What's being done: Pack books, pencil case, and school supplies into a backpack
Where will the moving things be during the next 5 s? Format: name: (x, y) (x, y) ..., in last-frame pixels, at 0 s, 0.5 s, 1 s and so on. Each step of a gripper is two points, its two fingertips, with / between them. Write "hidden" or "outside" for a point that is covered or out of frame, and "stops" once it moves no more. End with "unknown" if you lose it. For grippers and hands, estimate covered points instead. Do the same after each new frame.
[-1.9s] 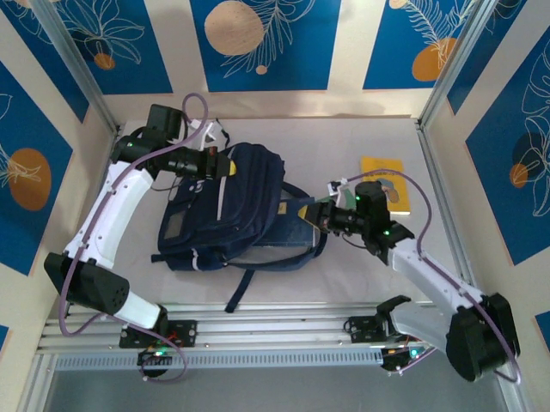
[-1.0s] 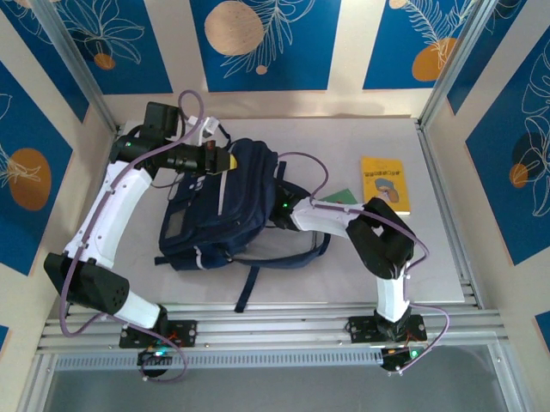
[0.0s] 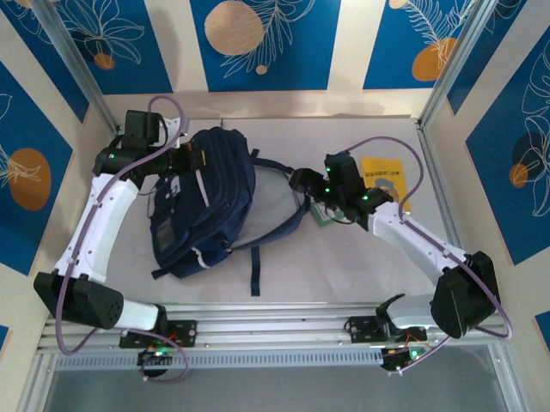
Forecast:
navy backpack: (220, 203) (197, 204) (195, 209) stops
small green book: (335, 208) (335, 208) (332, 211) (327, 215) (321, 218) (318, 220) (316, 223) (313, 221) (315, 224) (315, 224) (319, 223)
robot's left gripper: (202, 159)/(202, 159) (208, 159)/(208, 159) (220, 183)/(235, 182) (275, 205)/(289, 202) (295, 211)/(306, 208) (300, 215)/(310, 213) (300, 215)/(310, 214) (300, 216)/(309, 214) (300, 218)/(308, 217) (302, 221)/(309, 220) (285, 208)/(297, 206)
robot's right gripper: (301, 173)/(324, 187) (334, 173)/(356, 188) (338, 180)/(362, 192) (331, 201)/(354, 214) (331, 204)/(351, 219) (329, 204)/(346, 221) (327, 210)/(342, 228) (326, 200)/(338, 219) (317, 206)/(327, 224) (318, 217)/(323, 225) (329, 213)/(332, 216)

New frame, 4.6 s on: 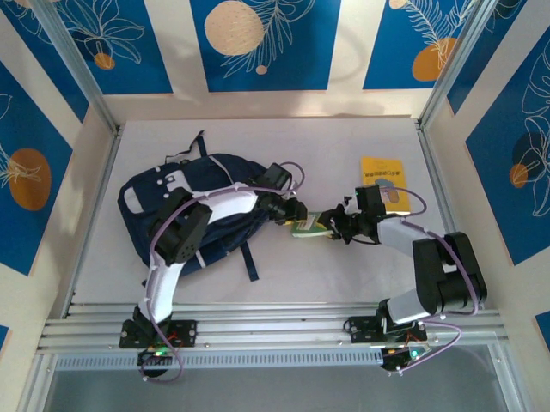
navy backpack: (194, 212) (194, 212) (194, 212) (207, 211) (228, 208) (249, 206) (257, 206) (258, 207) (259, 208) (258, 204) (256, 201)
small green book: (315, 224) (320, 223) (325, 221) (335, 215) (349, 207) (362, 198) hidden hidden hidden hidden hidden
robot's left gripper: (300, 222)/(308, 220) (279, 202)/(292, 199) (225, 182)/(239, 174) (235, 178)/(241, 175) (246, 176)/(246, 176) (282, 178)/(282, 178) (253, 165)/(253, 165) (255, 164)/(255, 164) (258, 162)/(258, 162) (257, 155)/(257, 155) (250, 152)/(250, 152)
robot's right gripper: (321, 220)/(323, 224) (331, 213)/(334, 217) (330, 218)/(334, 221) (330, 218)/(334, 221) (332, 219)/(335, 222) (361, 201)/(366, 204) (354, 202)/(357, 204) (315, 214)/(318, 216) (263, 205)/(266, 207) (220, 189)/(239, 199) (243, 190)/(265, 199)

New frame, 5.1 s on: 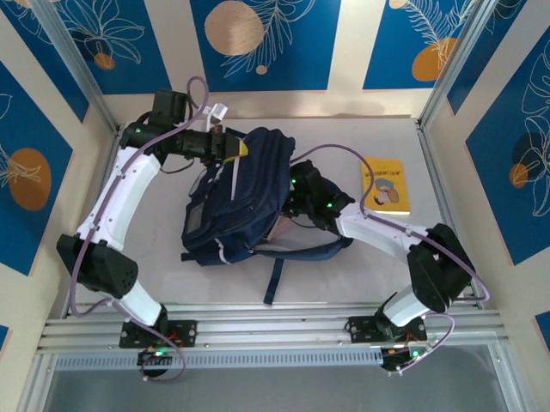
navy backpack: (256, 201) (237, 207) (217, 214) stops
yellow book: (385, 185) (385, 185) (385, 185) (385, 185) (385, 185) (386, 187) (372, 199) (353, 220) (347, 235) (346, 239) (346, 241)
robot's left gripper: (247, 152)/(247, 152) (226, 161)/(226, 161) (224, 173)/(236, 170) (228, 170)/(238, 165) (228, 170)/(239, 166) (227, 170)/(236, 165) (231, 174)/(240, 170) (265, 194)/(277, 192) (304, 219)/(316, 213) (324, 214)/(333, 206) (331, 217)/(338, 210)
robot's right gripper: (248, 187)/(270, 197) (310, 171)/(332, 187) (354, 149)/(379, 162) (368, 149)/(393, 158) (369, 161)/(385, 164) (373, 161)/(373, 161) (360, 175)/(360, 175) (326, 199)/(326, 199) (331, 216)/(331, 216) stops

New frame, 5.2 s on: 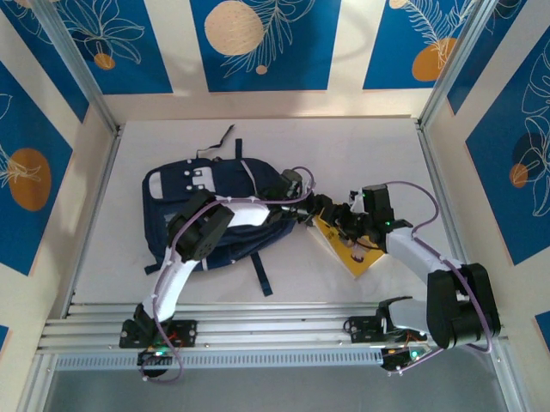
yellow book: (347, 241) (337, 236) (327, 231) (313, 230) (297, 237) (293, 233) (291, 230) (288, 236) (283, 224) (262, 183) (254, 174)
robot's left gripper: (333, 218)/(339, 211) (337, 218)/(338, 217) (334, 206)/(334, 206) (316, 211)/(317, 212) (299, 223)/(299, 224) (284, 191)/(295, 212) (260, 190)/(272, 216) (274, 220)/(273, 235) (275, 217)/(275, 220) (248, 176)/(250, 176) (233, 164)/(233, 162)
robot's right gripper: (326, 213)/(332, 220) (347, 201)/(356, 210) (362, 202)/(380, 214) (343, 217)/(357, 223) (303, 227)/(315, 222) (310, 222)/(312, 220) (301, 221)/(302, 217) (299, 225)/(300, 221) (300, 218)/(309, 205) (332, 186)/(354, 189) (315, 190)/(319, 210)

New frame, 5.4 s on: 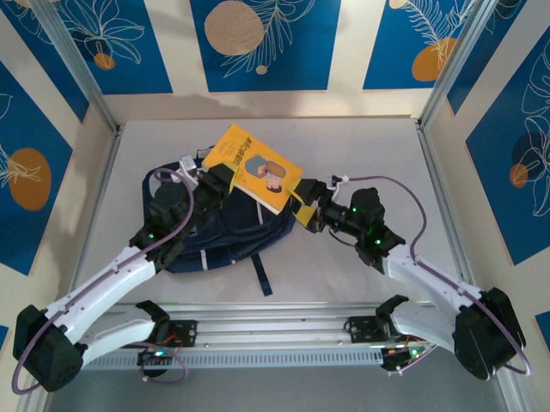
navy backpack: (217, 214) (217, 214) (217, 214) (217, 214) (217, 214) (217, 214) (217, 214) (221, 212) (229, 209) (250, 206) (258, 213)
yellow book: (253, 168) (256, 173) (271, 180) (332, 201) (354, 214) (351, 217) (349, 218) (350, 219) (354, 220) (365, 203) (331, 224)
robot's left gripper: (235, 167)/(235, 165) (240, 171)/(240, 169) (242, 182)/(244, 174) (234, 187)/(255, 176) (242, 191)/(265, 185) (253, 189)/(268, 186) (261, 188)/(271, 186) (257, 190)/(267, 188) (267, 175)/(267, 175) (273, 171)/(273, 171) (267, 169)/(267, 169)
robot's right gripper: (297, 179)/(298, 201) (286, 171)/(284, 182) (291, 174)/(291, 177) (355, 201)/(358, 204) (367, 212)/(370, 215) (364, 214)/(366, 217) (362, 215)/(365, 218) (361, 215)/(364, 218) (364, 218)/(367, 221) (384, 199)/(387, 201) (349, 219)/(352, 220)

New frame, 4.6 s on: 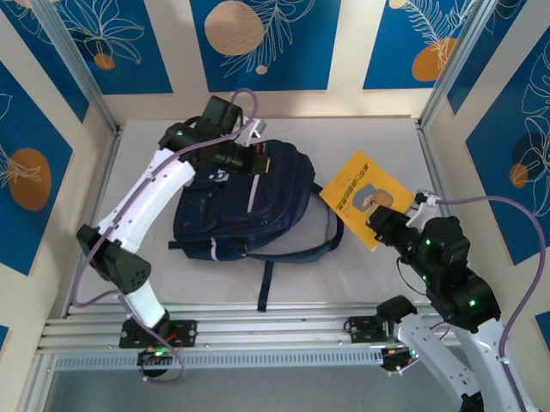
navy backpack: (253, 205) (259, 215) (260, 215) (260, 213) (260, 211) (260, 207) (256, 206) (247, 211) stops
yellow book: (367, 199) (322, 230) (298, 215) (266, 209) hidden hidden hidden hidden hidden hidden hidden
robot's left gripper: (268, 167)/(268, 167) (266, 167)/(266, 167) (266, 166)/(266, 166) (266, 163)/(266, 163) (267, 162)/(267, 162) (258, 162)/(258, 162) (258, 168)/(258, 168) (267, 186)/(268, 186) (270, 195)/(281, 192) (220, 181)/(241, 179) (195, 220)/(222, 207)
robot's right gripper: (384, 200)/(387, 202) (340, 222)/(342, 223) (316, 210)/(318, 212) (283, 206)/(285, 209) (279, 189)/(300, 203) (334, 197)/(358, 213) (331, 231)/(343, 240) (324, 214)/(326, 216) (319, 193)/(328, 200) (329, 174)/(351, 188) (302, 209)/(324, 212)

